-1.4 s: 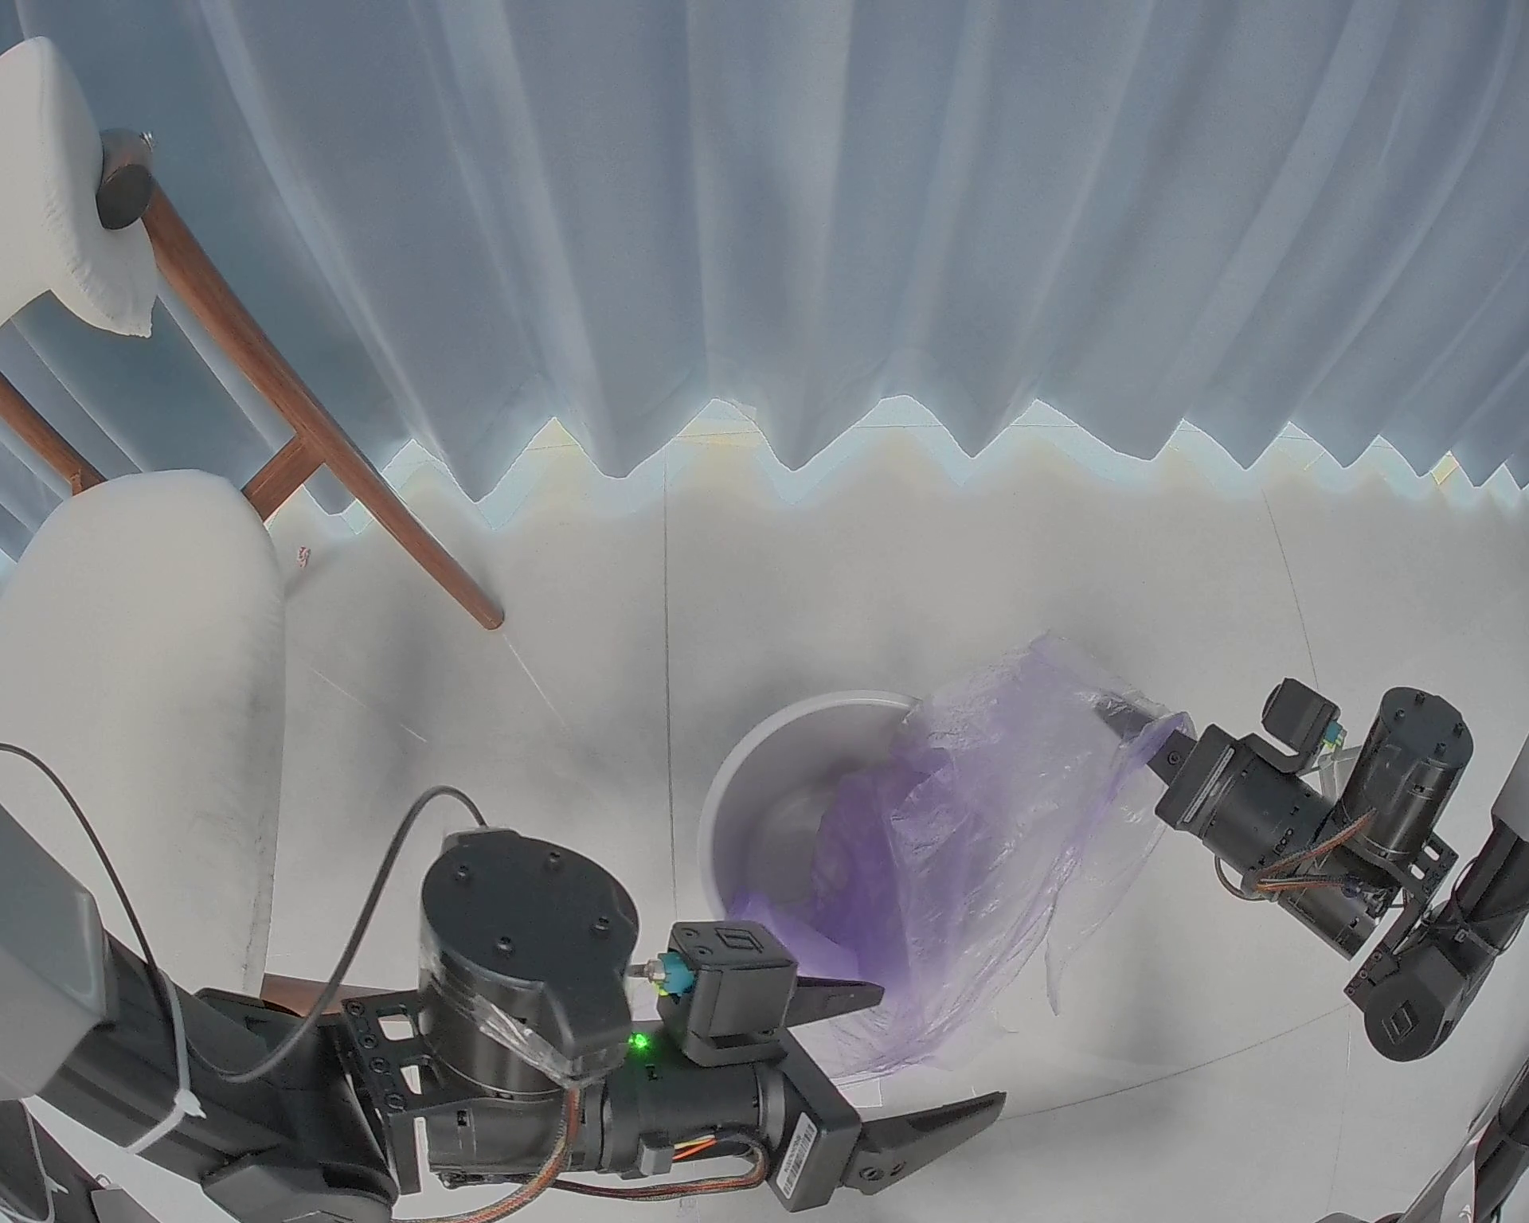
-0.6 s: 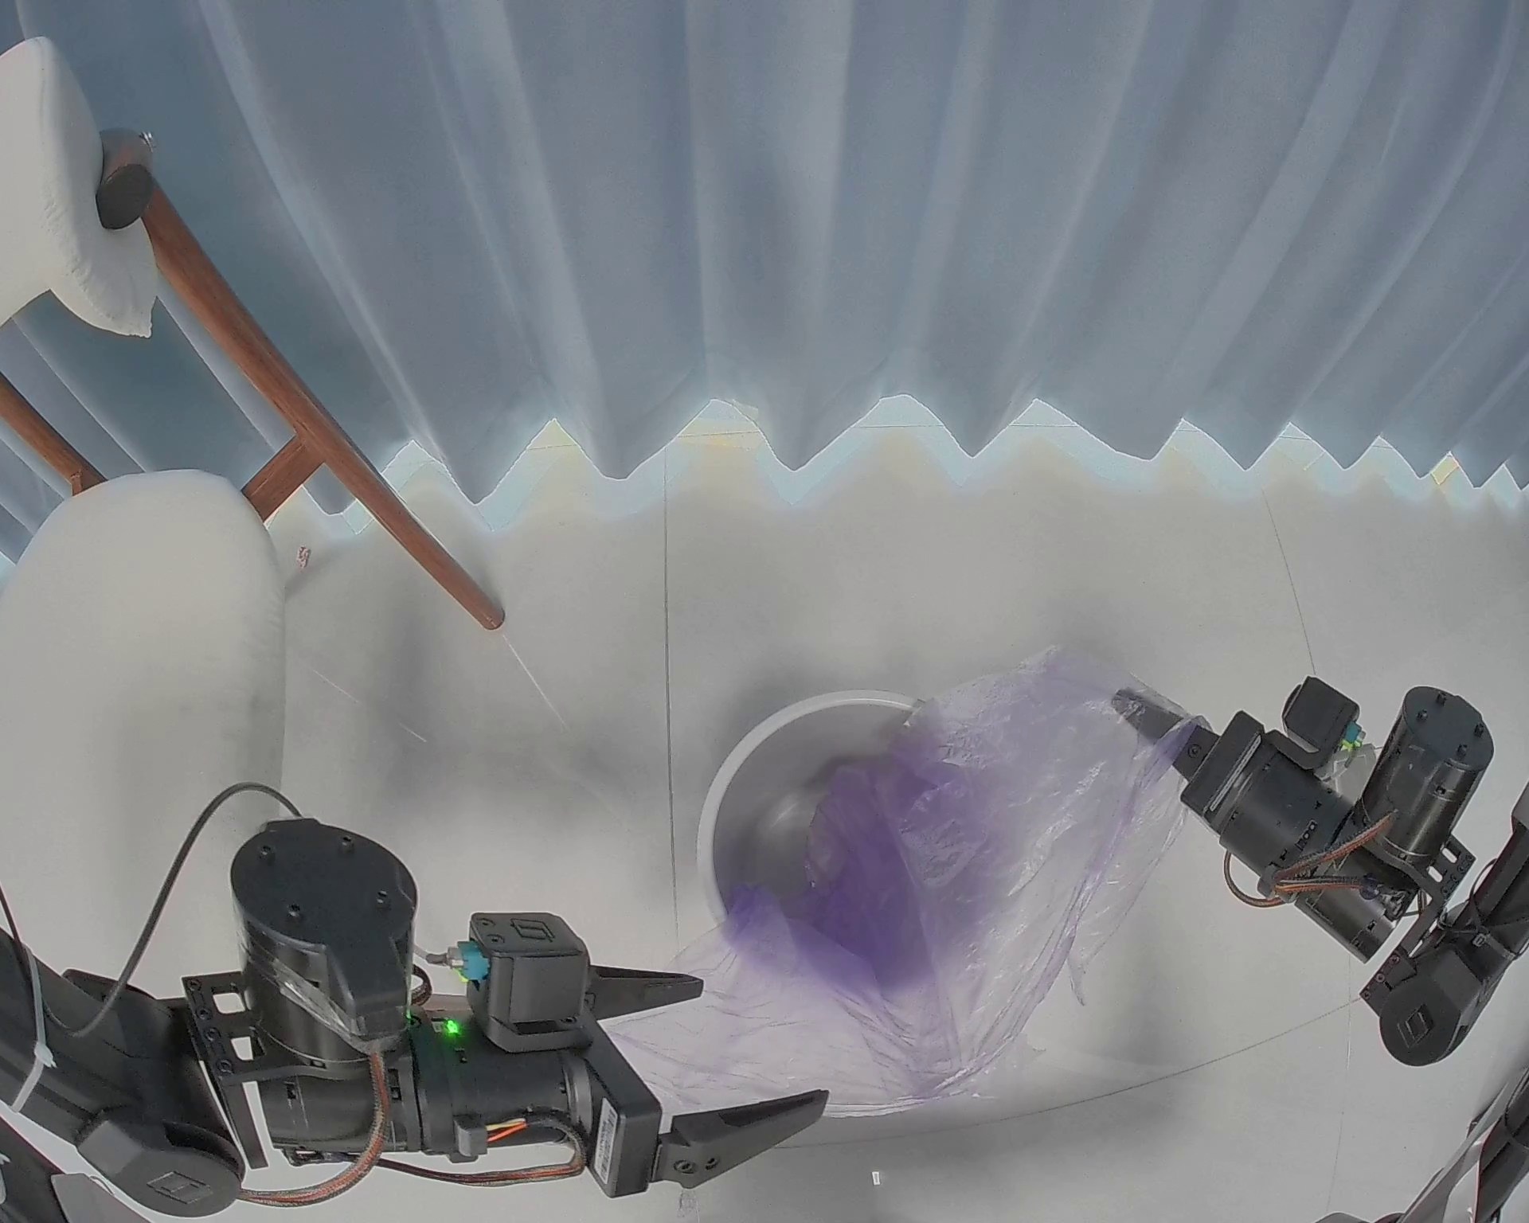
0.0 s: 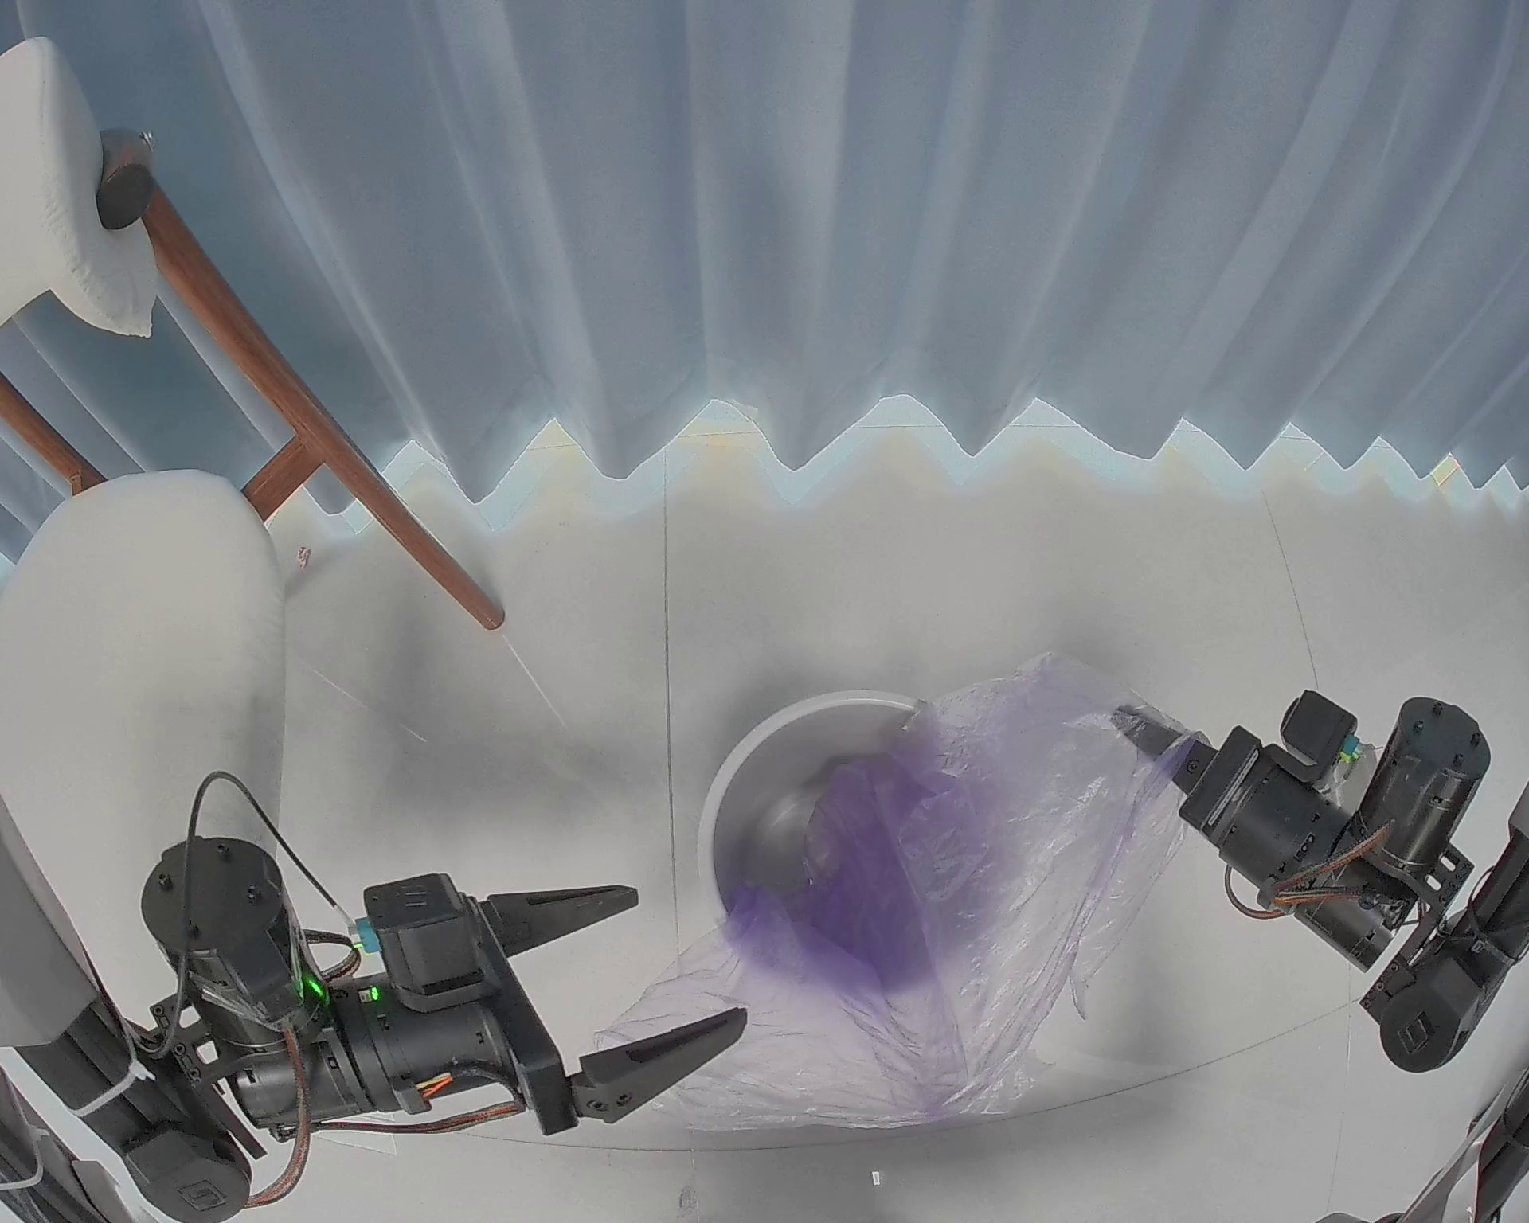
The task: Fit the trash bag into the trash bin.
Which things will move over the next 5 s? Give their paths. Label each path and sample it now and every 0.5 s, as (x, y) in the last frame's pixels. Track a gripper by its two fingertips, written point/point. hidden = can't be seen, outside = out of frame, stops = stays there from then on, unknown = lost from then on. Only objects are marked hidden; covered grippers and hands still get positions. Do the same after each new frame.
translucent purple trash bag: (915, 922) (912, 924) (909, 926) (906, 925) (905, 924) (905, 926) (905, 927) (911, 921) (924, 918) (954, 900) (930, 926)
robot's left gripper: (633, 897)/(737, 1017) (592, 941)/(687, 1068) (610, 994)/(697, 1113) (614, 1020)/(697, 1132) (602, 988)/(697, 1088) (608, 972)/(711, 1057) (622, 959)/(736, 1020) (684, 970)/(689, 973) (698, 929)/(703, 932) (733, 936)/(739, 939) (730, 926)/(735, 928)
robot's right gripper: (1123, 723)/(1125, 725) (1116, 736)/(1119, 738) (1106, 747)/(1109, 750) (1097, 741)/(1100, 743) (1096, 739)/(1098, 741) (1092, 737)/(1095, 739) (1084, 743)/(1087, 745) (1086, 743)/(1089, 745) (1094, 782)/(1097, 785) (1094, 702)/(1097, 706) (1053, 829)/(1057, 830)

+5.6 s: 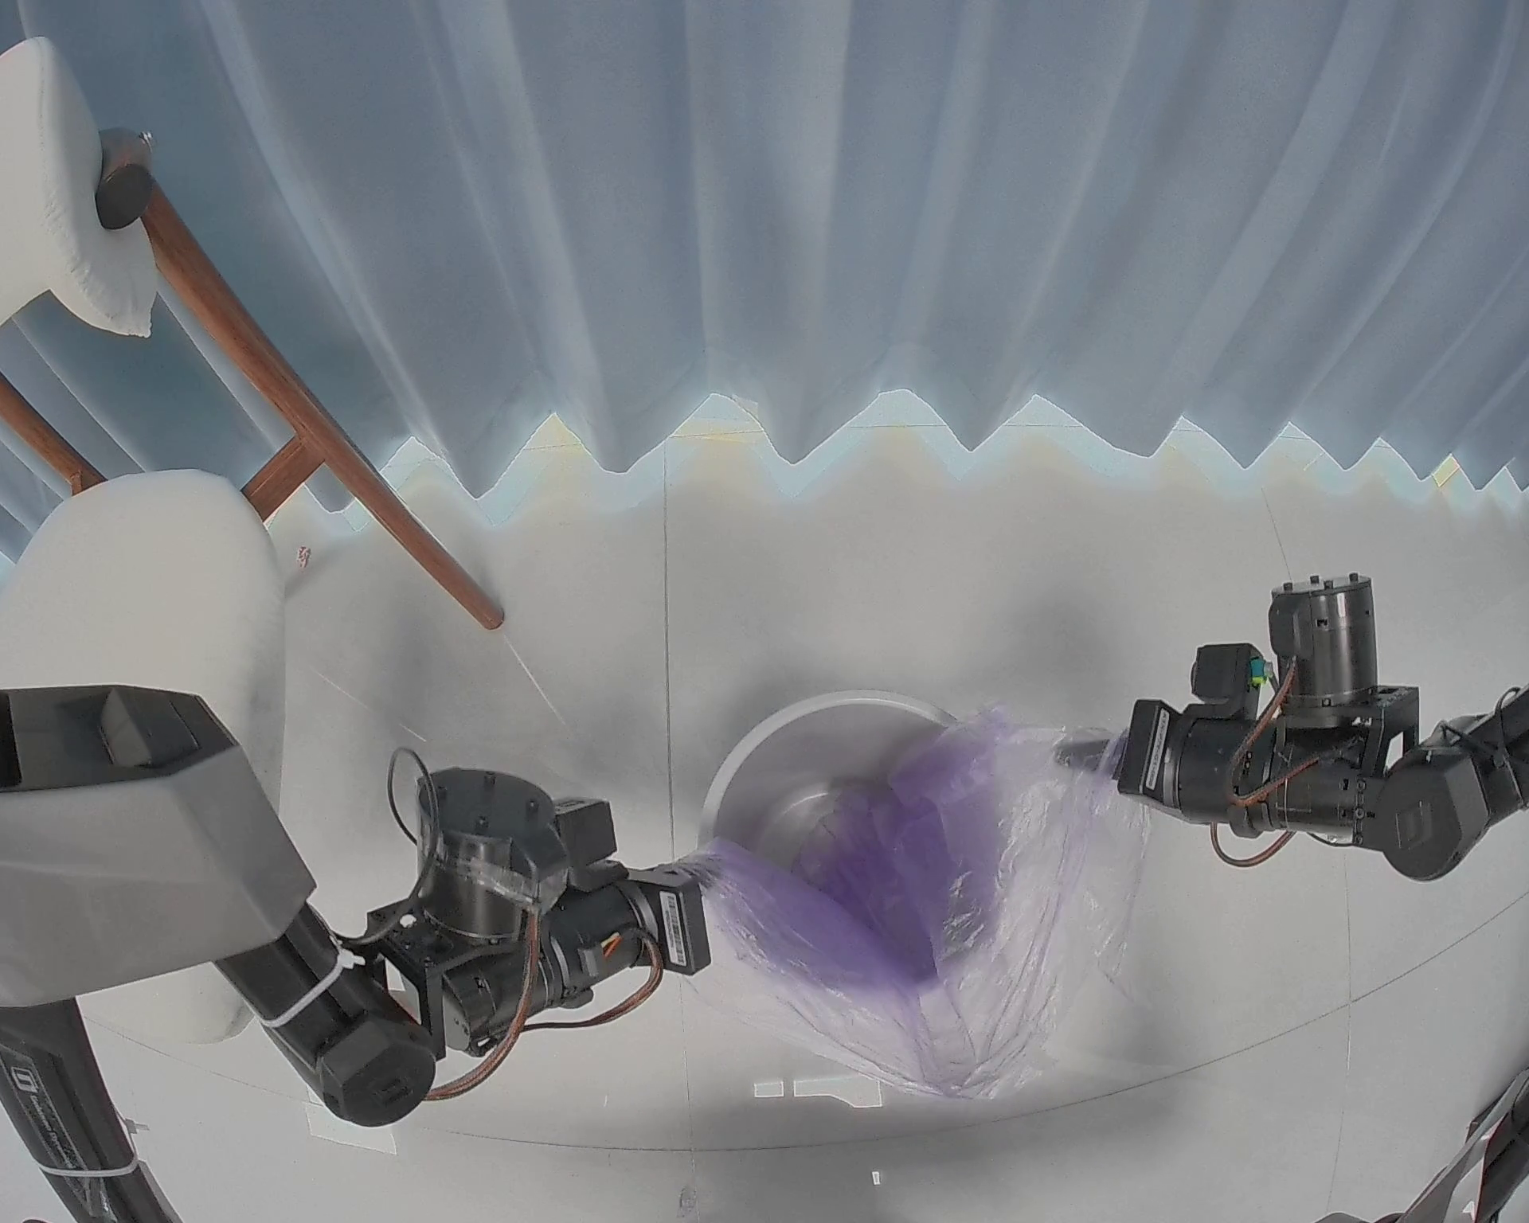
translucent purple trash bag: (939, 896) (914, 819) (877, 744) (870, 712) (876, 754) (879, 767) (889, 752) (889, 764) (889, 764) (889, 764) (897, 780)
robot's left gripper: (712, 862)/(718, 863) (693, 724)/(698, 723) (641, 671)/(646, 669) (613, 709)/(618, 708) (613, 770)/(618, 769) (611, 822)/(616, 822) (626, 791)/(631, 791) (637, 789)/(642, 788) (637, 796)/(643, 795) (631, 798)/(637, 797) (618, 802)/(624, 802)
robot's right gripper: (1064, 760)/(1068, 762) (1078, 646)/(1082, 648) (1081, 602)/(1085, 605) (1111, 633)/(1115, 635) (1121, 671)/(1125, 672) (1097, 655)/(1142, 679) (1055, 623)/(1105, 726) (997, 716)/(1057, 814) (949, 741)/(1012, 831) (952, 750)/(974, 781) (976, 844)/(980, 848)

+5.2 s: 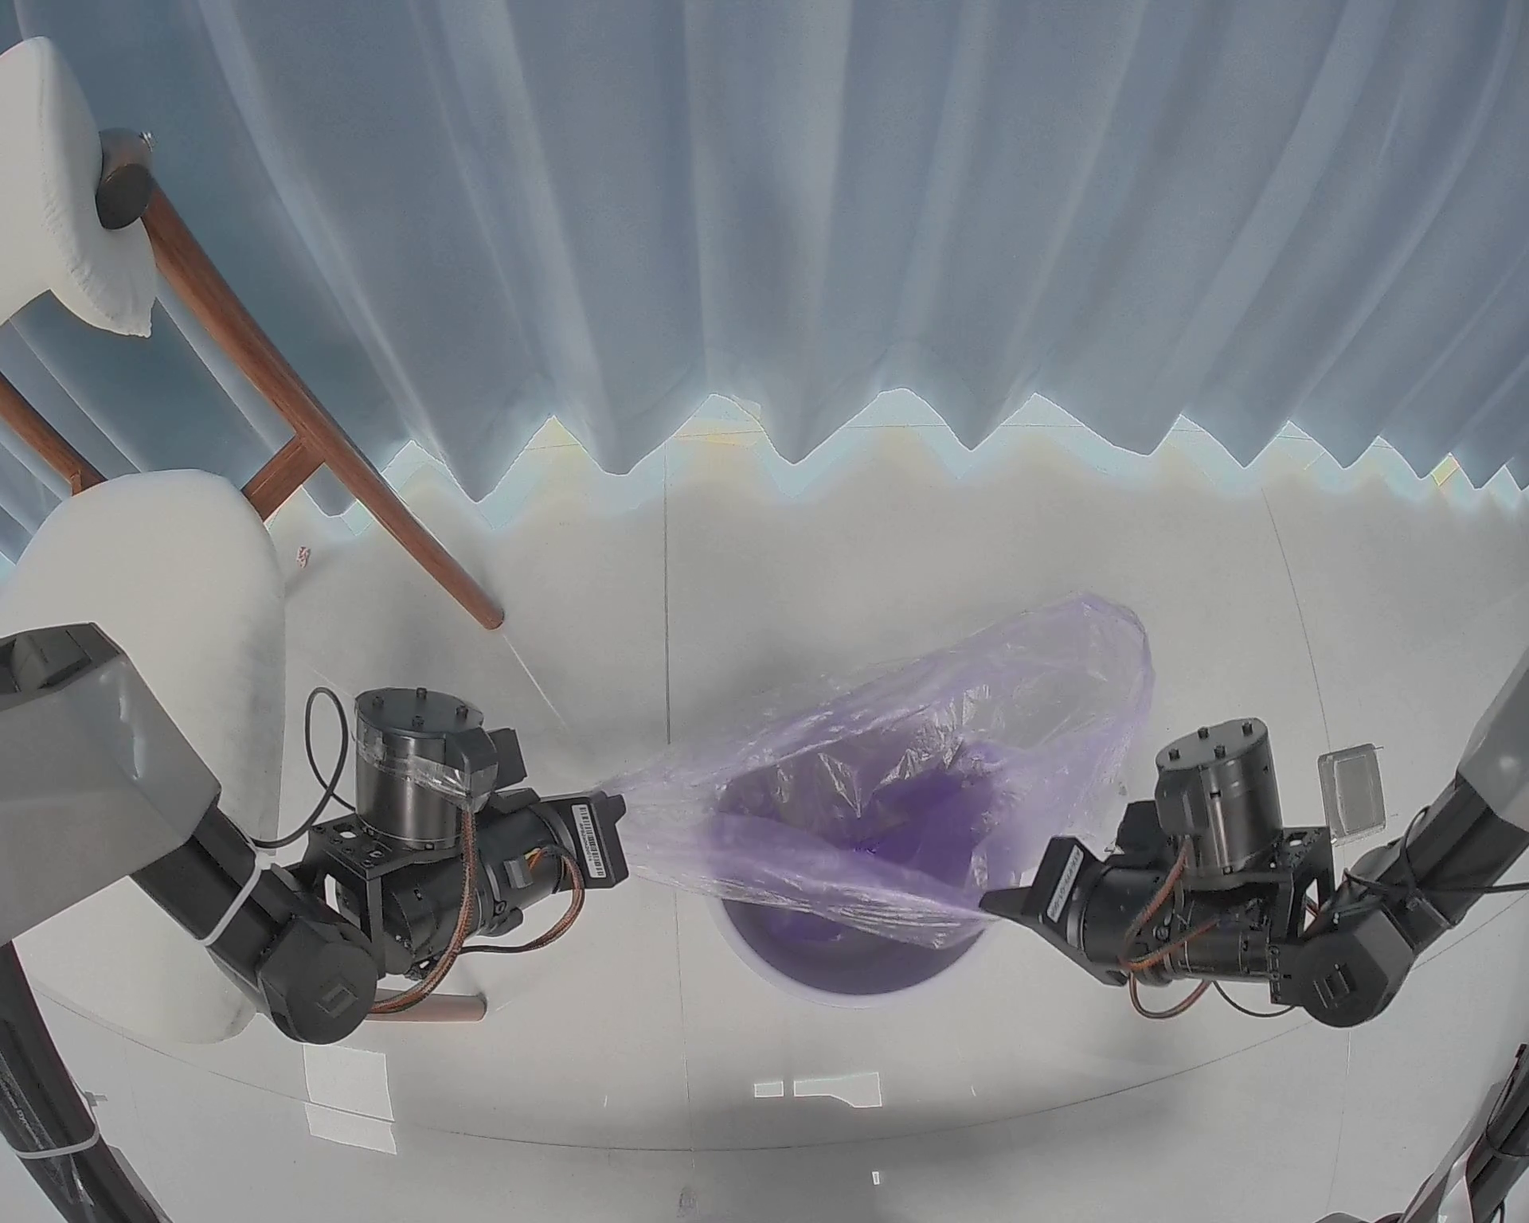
translucent purple trash bag: (901, 788) (906, 848) (908, 896) (900, 908) (899, 909) (903, 906) (910, 907) (899, 905) (893, 901) (891, 878) (889, 855)
robot's left gripper: (615, 805)/(621, 804) (619, 893)/(625, 893) (628, 936)/(634, 936) (621, 944)/(627, 945) (620, 938)/(626, 939) (624, 935)/(629, 936) (626, 904)/(632, 904) (613, 877)/(619, 877) (610, 866)/(616, 867) (610, 869)/(616, 869) (610, 848)/(616, 848)
robot's right gripper: (988, 906)/(993, 910) (990, 1003)/(995, 1005) (955, 1049)/(961, 1050) (963, 1053)/(969, 1054) (966, 1052)/(972, 1053) (929, 1055)/(1021, 1068) (997, 1032)/(1093, 1035) (1119, 933)/(1195, 948) (1132, 878)/(1204, 871) (1100, 893)/(1156, 865) (1120, 755)/(1123, 755)

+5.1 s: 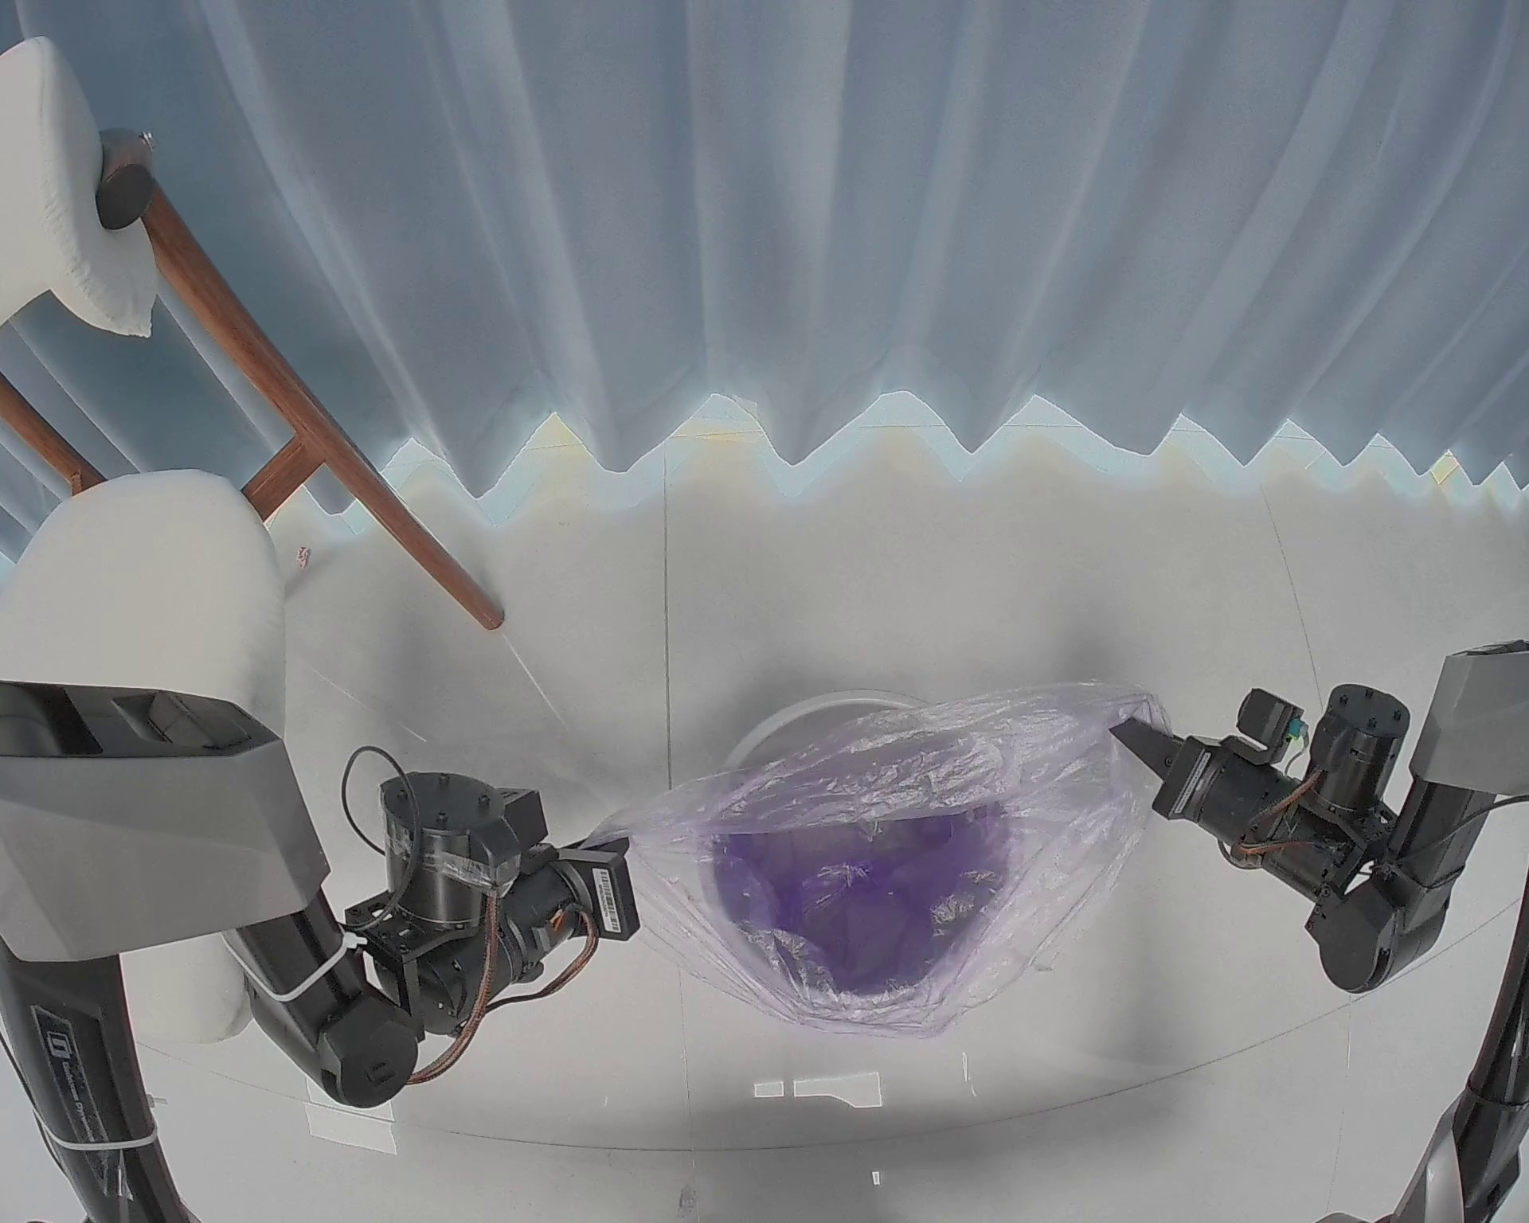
translucent purple trash bag: (889, 850) (880, 805) (872, 760) (866, 779) (862, 782) (859, 779) (856, 777) (849, 800) (847, 816) (852, 812) (857, 809)
robot's left gripper: (618, 837)/(623, 837) (649, 777)/(654, 776) (618, 737)/(623, 736) (616, 779)/(621, 778) (623, 775)/(628, 773) (602, 764)/(607, 763) (624, 826)/(629, 824) (650, 893)/(655, 892) (664, 929)/(670, 928) (664, 934)/(669, 933) (679, 919)/(684, 919)
robot's right gripper: (1117, 731)/(1120, 732) (1081, 670)/(1085, 672) (1062, 645)/(1065, 646) (1072, 661)/(1076, 663) (1061, 625)/(1064, 627) (1054, 613)/(1057, 615) (1047, 643)/(1050, 645) (1042, 687)/(1045, 689) (1059, 733)/(1062, 734) (1049, 712)/(1104, 738) (1090, 642)/(1132, 734)

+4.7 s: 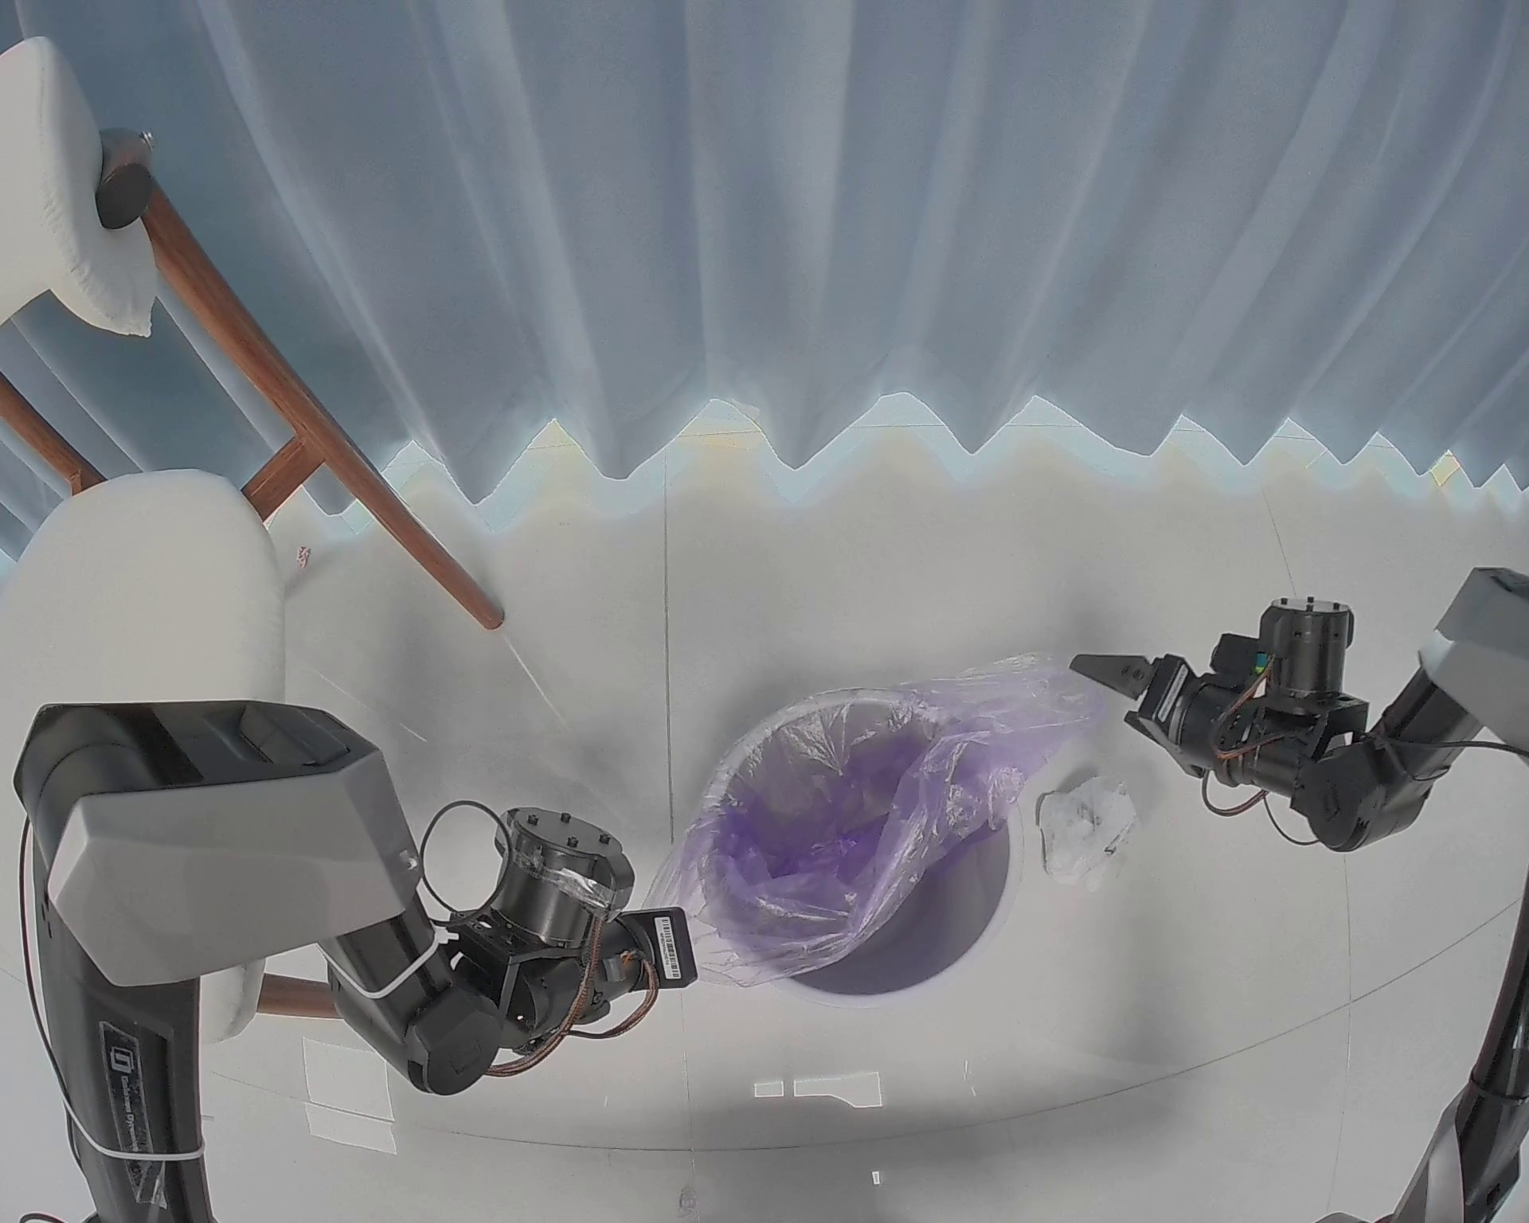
translucent purple trash bag: (855, 807) (857, 810) (855, 813) (855, 816) (874, 836) (889, 855) (872, 877) stops
robot's left gripper: (668, 925)/(674, 924) (681, 923)/(687, 923) (679, 925)/(684, 925) (677, 929)/(682, 929) (671, 930)/(677, 930) (660, 957)/(665, 957) (653, 972)/(659, 973) (638, 977)/(643, 978) stops
robot's right gripper: (1078, 671)/(1131, 724) (1043, 659)/(1094, 756) (939, 708)/(1001, 800) (937, 776)/(946, 787) (988, 887)/(992, 891) (1040, 977)/(1045, 979) (1017, 1015)/(1022, 1015) (1006, 1025)/(1011, 1025) (971, 1030)/(1052, 1026) (1064, 924)/(1127, 946) (1103, 767)/(1158, 799)

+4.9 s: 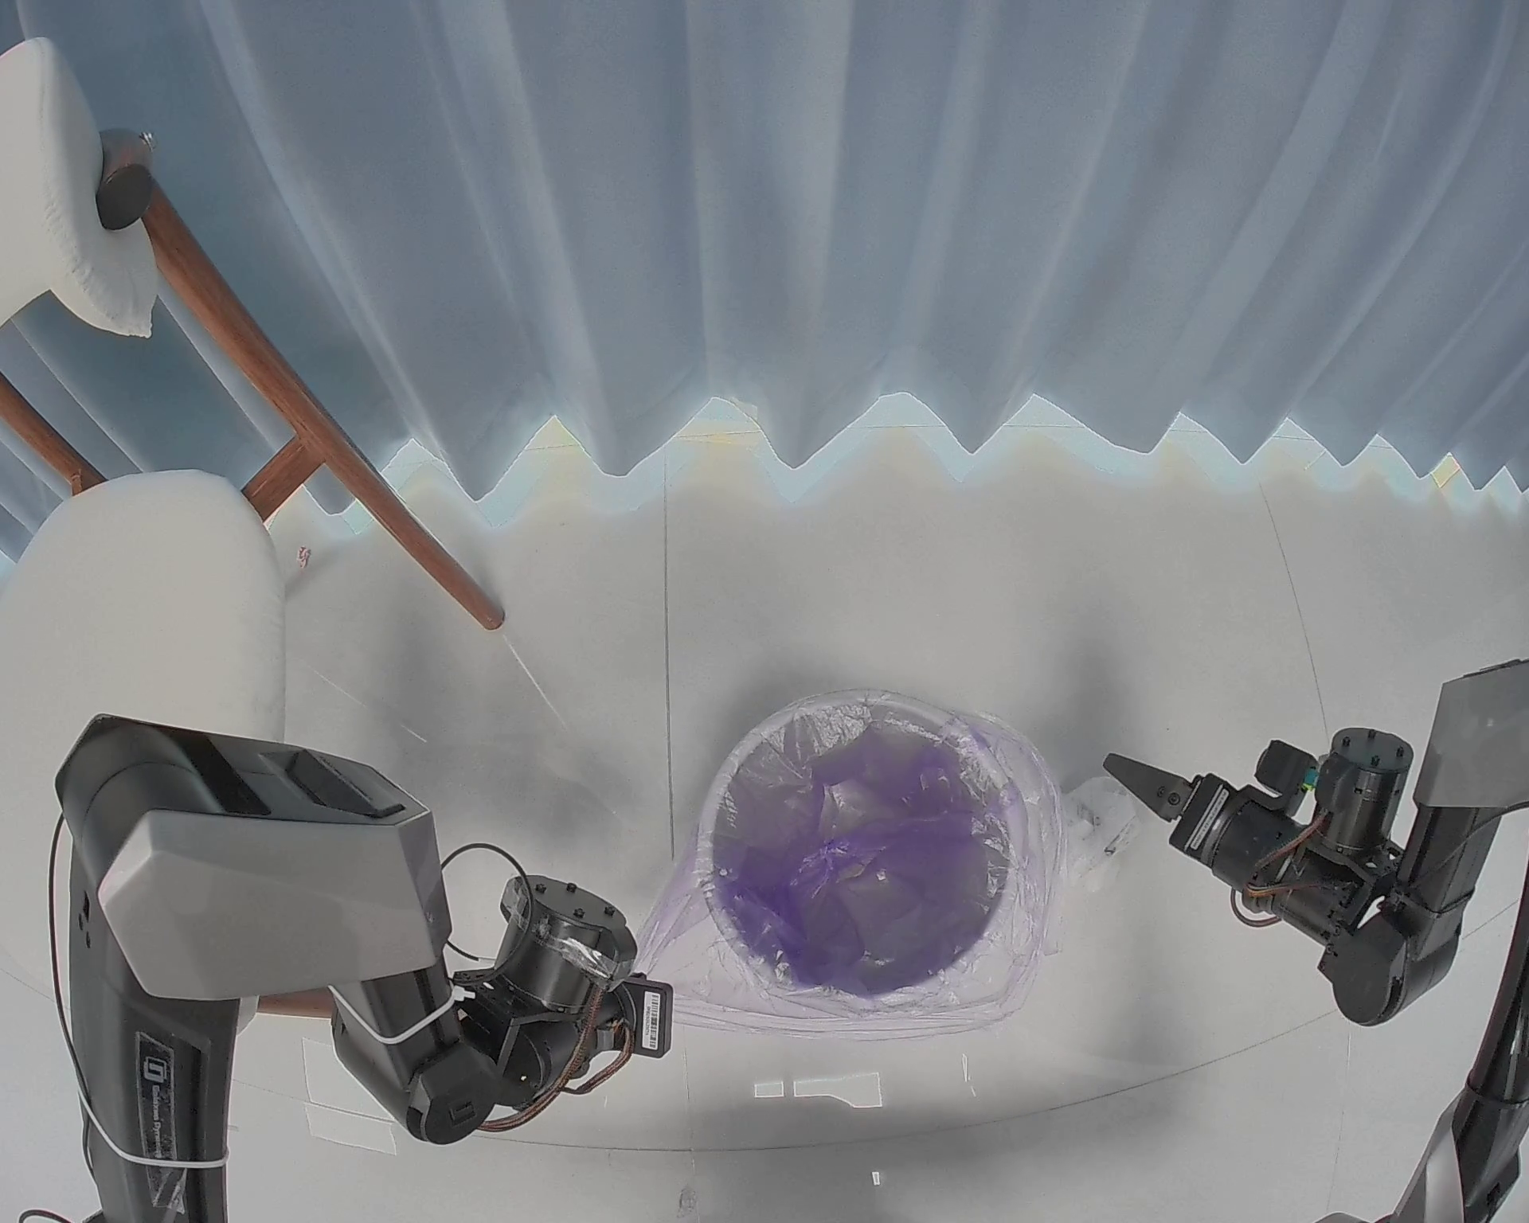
translucent purple trash bag: (863, 872) (858, 870) (858, 871) (860, 868) (859, 874) (858, 879) (858, 877) (853, 848) (849, 829) stops
round gray trash bin: (860, 843) (860, 843) (861, 844) (863, 849) (868, 857) (872, 862) (872, 859) (871, 826) (870, 802) stops
robot's left gripper: (634, 981)/(640, 982) (638, 996)/(643, 997) (640, 993)/(646, 994) (637, 996)/(643, 997) (636, 1000)/(641, 1001) (635, 1004)/(641, 1006) (630, 1000)/(636, 1001) (642, 976)/(647, 976) (581, 949)/(686, 962) (494, 956)/(622, 977) (433, 1033)/(551, 1062)
robot's right gripper: (1111, 771)/(1166, 805) (1043, 785)/(1102, 812) (1020, 765)/(1066, 786) (1043, 748)/(1044, 752) (1028, 789)/(1031, 791) (1022, 760)/(1063, 807) (1128, 703)/(1158, 780) (1186, 678)/(1208, 763) (1212, 665)/(1235, 751) (1278, 696)/(1294, 782) (1330, 678)/(1344, 765)

